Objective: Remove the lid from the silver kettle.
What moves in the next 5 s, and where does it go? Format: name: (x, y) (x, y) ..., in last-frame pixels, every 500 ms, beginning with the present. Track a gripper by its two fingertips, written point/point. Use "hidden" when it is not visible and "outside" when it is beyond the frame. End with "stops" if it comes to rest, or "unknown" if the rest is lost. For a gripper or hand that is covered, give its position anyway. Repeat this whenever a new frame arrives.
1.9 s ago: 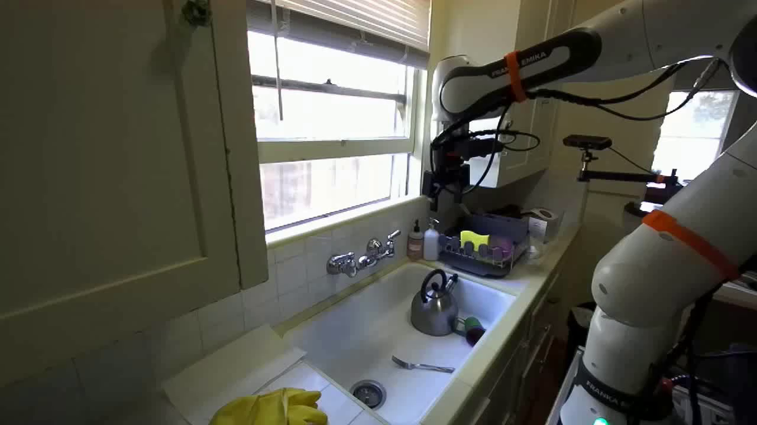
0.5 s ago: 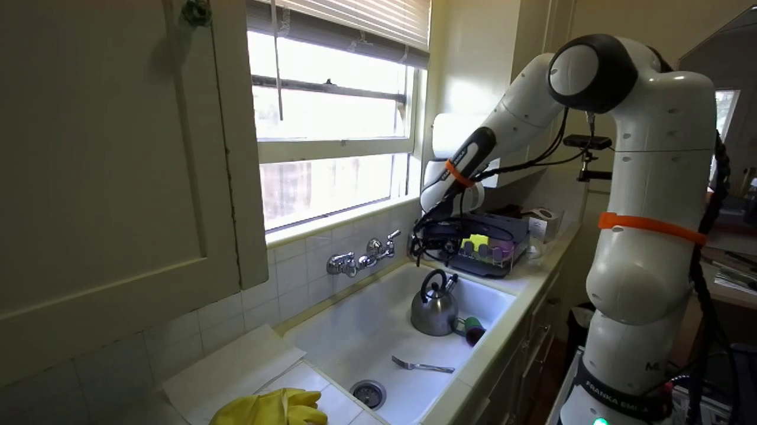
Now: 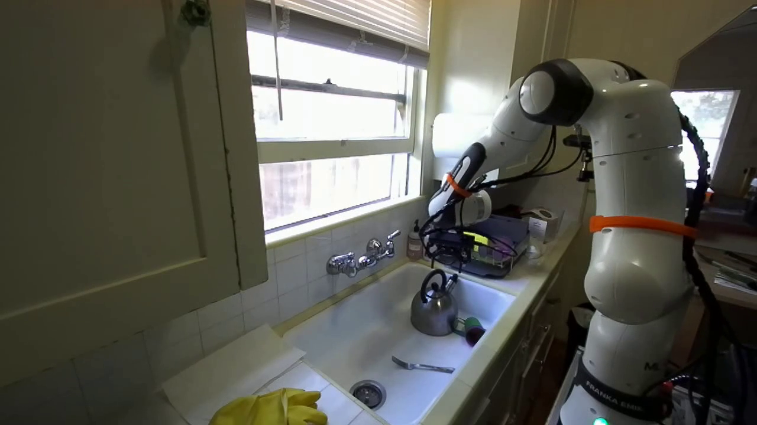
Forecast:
gripper: (459, 272)/(434, 268) (455, 268)/(431, 264) (443, 275)/(420, 268) (447, 285)/(424, 277) (450, 275)/(427, 272) (445, 281)/(423, 281) (453, 280)/(433, 284) (451, 282)/(432, 287) (446, 281)/(427, 286) (440, 284)/(425, 287) (432, 284)/(428, 285)

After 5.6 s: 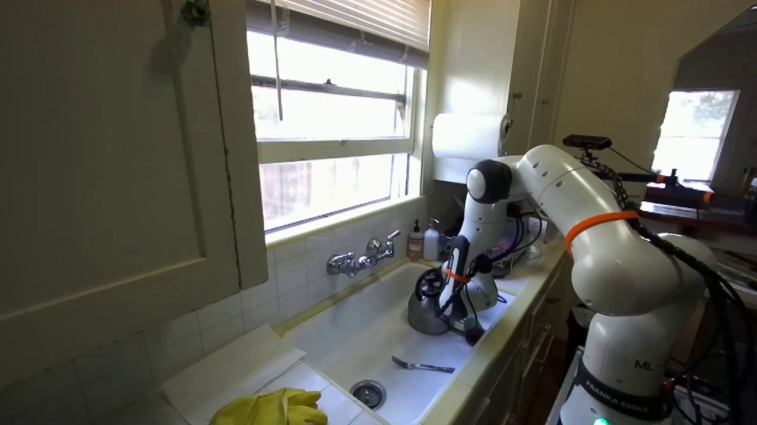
silver kettle lid with black knob: (428, 290) (427, 289) (426, 290) (426, 290) (415, 301) (398, 310) (394, 321) (394, 329) (394, 333) stops
gripper: (431, 281)/(427, 281) (428, 278)/(424, 278) (428, 281)/(424, 282) (426, 287)/(422, 288) (418, 295)/(414, 296) (400, 304)/(396, 305) (396, 313)/(392, 315) (396, 323)/(392, 324) (395, 325)/(391, 326) (399, 322)/(388, 325) (404, 313)/(385, 317)

